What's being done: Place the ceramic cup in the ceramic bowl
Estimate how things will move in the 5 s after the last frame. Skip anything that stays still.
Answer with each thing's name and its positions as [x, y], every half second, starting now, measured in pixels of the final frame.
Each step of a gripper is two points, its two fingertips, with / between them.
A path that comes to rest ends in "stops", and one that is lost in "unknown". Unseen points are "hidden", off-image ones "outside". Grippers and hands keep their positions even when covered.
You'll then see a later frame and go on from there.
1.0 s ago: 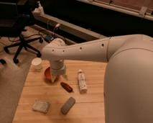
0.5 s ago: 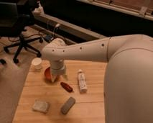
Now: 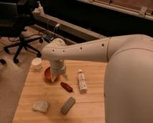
robot's right gripper: [54, 81]/[69, 79] [54, 81]/[69, 79] [54, 81]/[69, 79] [54, 79]/[68, 77] [47, 71]/[61, 68] [40, 64]/[53, 61] [34, 64]/[47, 60] [34, 63]/[46, 60] [35, 62]/[47, 60] [36, 63]/[48, 61] [39, 65]/[48, 63]

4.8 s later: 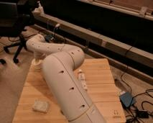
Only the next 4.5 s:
white ceramic cup: [37, 64] [42, 64] [46, 64] [49, 66] [49, 70] [48, 73] [49, 71] [51, 71] [50, 72] [50, 72]
robot's right gripper: [38, 64]/[49, 62] [41, 65]/[45, 64] [48, 62]/[49, 62] [58, 64]/[59, 64] [59, 70]/[60, 69] [53, 70]/[54, 70] [55, 68]/[56, 67] [54, 71]/[60, 70] [47, 72]/[62, 69] [49, 69]/[64, 66]

